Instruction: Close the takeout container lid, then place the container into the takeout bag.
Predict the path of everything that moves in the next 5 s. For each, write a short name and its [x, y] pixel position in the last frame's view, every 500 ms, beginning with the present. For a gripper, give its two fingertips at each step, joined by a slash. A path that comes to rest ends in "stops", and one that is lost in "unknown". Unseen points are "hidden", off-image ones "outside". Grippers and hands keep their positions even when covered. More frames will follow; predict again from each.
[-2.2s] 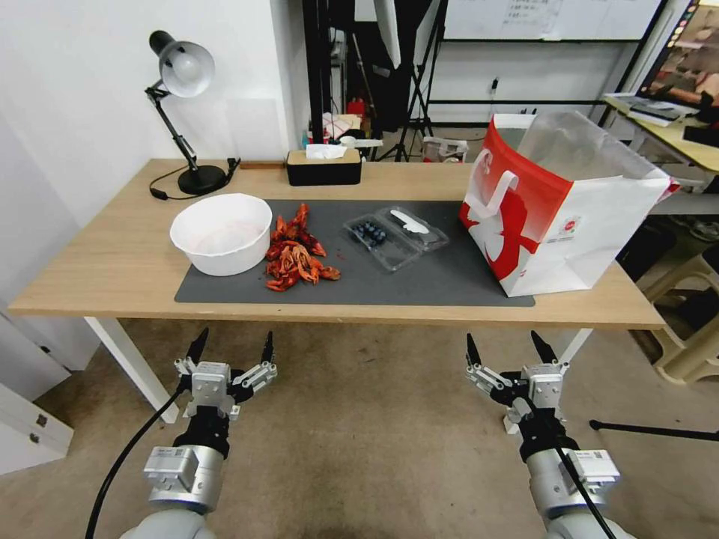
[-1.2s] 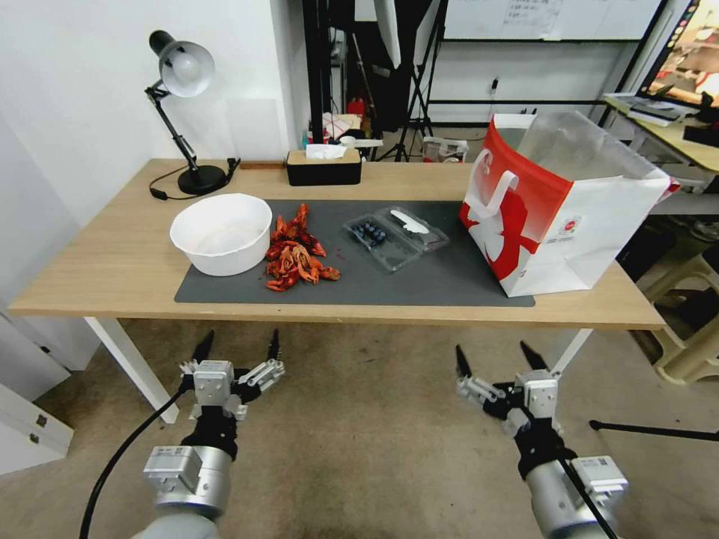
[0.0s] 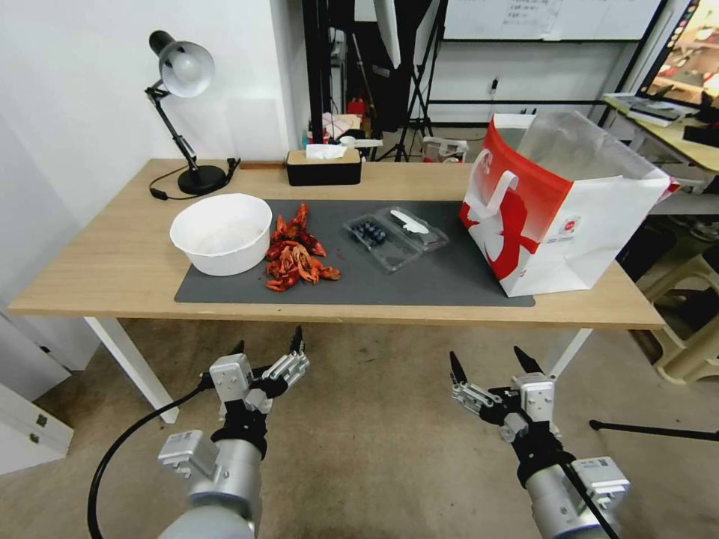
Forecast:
robot's left gripper: [246, 341]/[300, 327] [279, 305]/[328, 296] [320, 279]/[367, 277] [334, 249]/[379, 243] [356, 254]/[401, 247] [350, 257]/[394, 254] [347, 257]/[391, 255] [348, 258]/[391, 258] [347, 260]/[390, 261] [337, 257]/[380, 259] [328, 259]/[371, 262]

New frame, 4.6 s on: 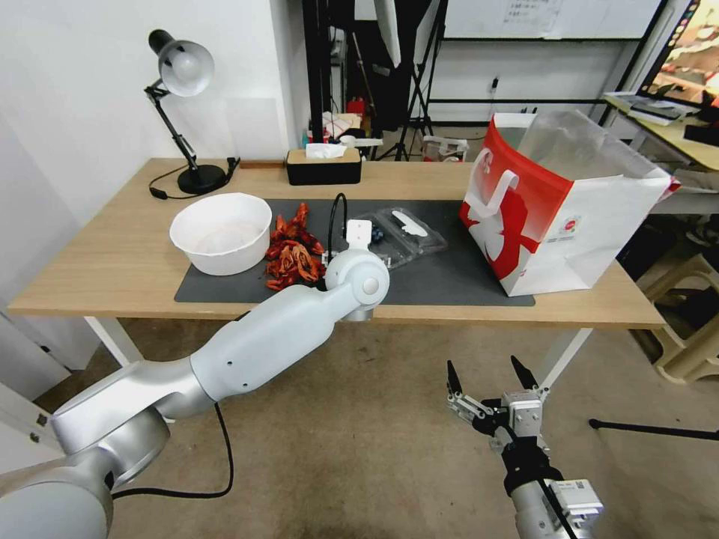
robot's left gripper: [335, 256]/[378, 259] [325, 260]/[368, 261] [321, 260]/[363, 262] [314, 260]/[357, 262] [311, 257]/[354, 259] [320, 245]/[365, 246] [289, 246]/[336, 246] [263, 276]/[312, 280] [263, 329]/[315, 337] [248, 345]/[301, 346] [236, 348]/[289, 346]
robot's right gripper: [511, 357]/[450, 362] [510, 357]/[449, 362] [509, 357]/[448, 362] [508, 357]/[447, 362] [506, 358]/[445, 363] [503, 358]/[443, 363] [507, 348]/[445, 352] [513, 331]/[450, 332] [523, 329]/[459, 330] [505, 324]/[466, 308] [456, 290]/[449, 258]

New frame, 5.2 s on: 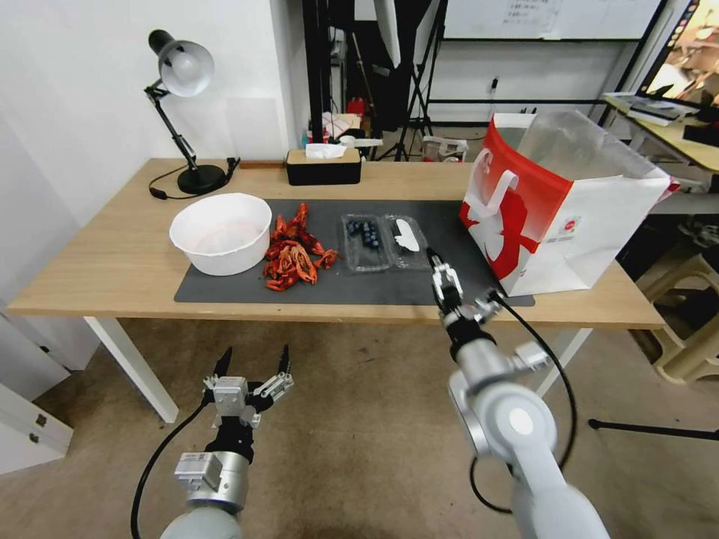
clear plastic takeout container: [388, 243] [388, 243] [388, 243] [388, 243] [388, 242] [388, 242] [385, 239] [378, 235] [372, 233] [367, 232] [362, 231]
robot's right gripper: [435, 284]/[430, 249] [406, 268]/[403, 230] [407, 273]/[404, 235] [405, 273]/[402, 235] [404, 270]/[402, 232] [414, 263]/[412, 226] [428, 255]/[424, 218] [420, 228]/[407, 197] [401, 222]/[380, 198] [391, 215]/[370, 194] [383, 211]/[361, 191]

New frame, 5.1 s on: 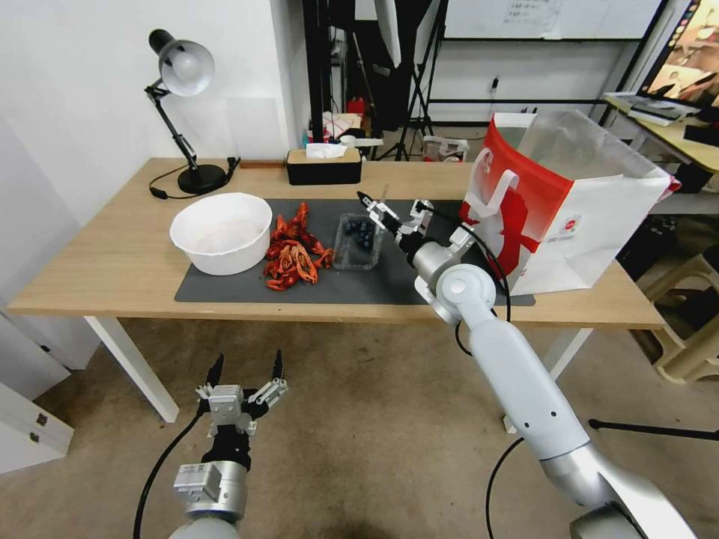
robot's left gripper: [225, 357]/[280, 352] [227, 358]/[281, 354] [228, 360]/[282, 355] [228, 361]/[282, 357] [230, 359]/[284, 355] [232, 348]/[285, 344] [236, 314]/[286, 310] [248, 293]/[296, 290] [266, 267]/[307, 261] [281, 250]/[315, 240] [287, 207]/[310, 184]
robot's right gripper: [381, 212]/[359, 192] [367, 215]/[347, 202] [352, 219]/[345, 215] [347, 228]/[345, 227] [349, 233]/[349, 233] [356, 237]/[355, 237] [356, 237]/[356, 237] [353, 239]/[352, 239] [358, 241]/[358, 241] [354, 240]/[354, 240] [338, 240]/[338, 240]

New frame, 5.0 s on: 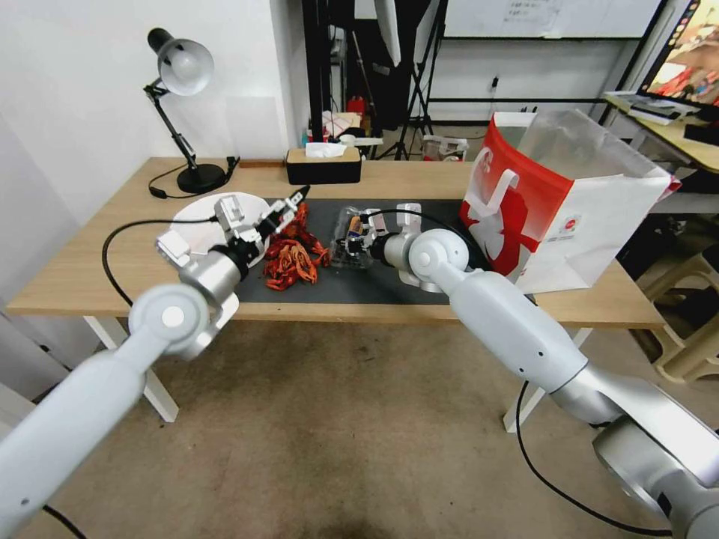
robot's left gripper: [287, 207]/[310, 184] [311, 193]/[332, 171] [322, 187]/[346, 167] [326, 207]/[357, 193] [322, 215]/[356, 202] [324, 219]/[357, 204] [332, 224]/[366, 210] [331, 227]/[365, 215] [330, 234]/[364, 222] [340, 236]/[361, 229] [348, 235]/[352, 233]
robot's right gripper: [338, 240]/[338, 240] [341, 241]/[341, 241] [348, 244]/[348, 244] [351, 244]/[351, 244] [351, 246]/[351, 246] stops

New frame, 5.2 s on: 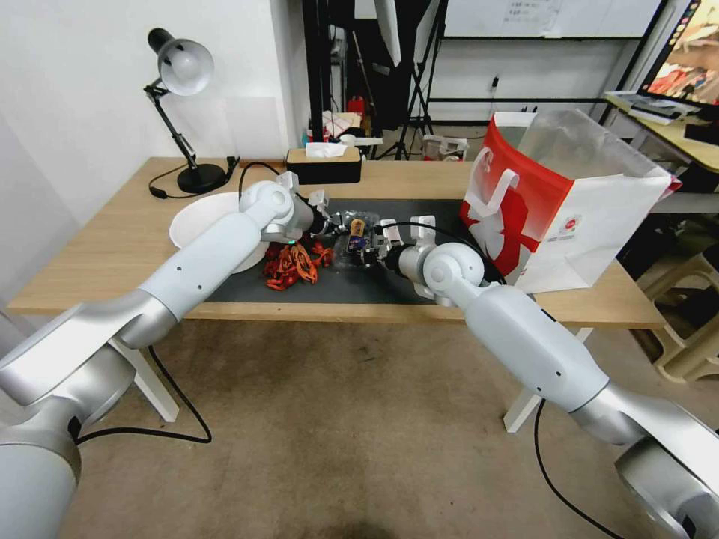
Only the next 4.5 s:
clear plastic takeout container: [357, 240] [358, 241] [359, 242] [363, 244] [365, 244] [387, 214] [423, 165] [458, 116] [520, 79] [518, 76]
robot's left gripper: [350, 234]/[350, 234] [349, 234]/[349, 234] [352, 234]/[352, 234] [356, 236]/[356, 236] [359, 236]/[359, 236] [365, 214]/[365, 214] [389, 140]/[389, 140] [461, 87]/[461, 86] [533, 51]/[533, 51] [509, 52]/[509, 52]
robot's right gripper: [355, 251]/[354, 251] [360, 251]/[360, 251] [395, 236]/[389, 236] [478, 265]/[446, 269] [505, 317]/[455, 318] [496, 333]/[447, 334] [492, 329]/[442, 331] stops

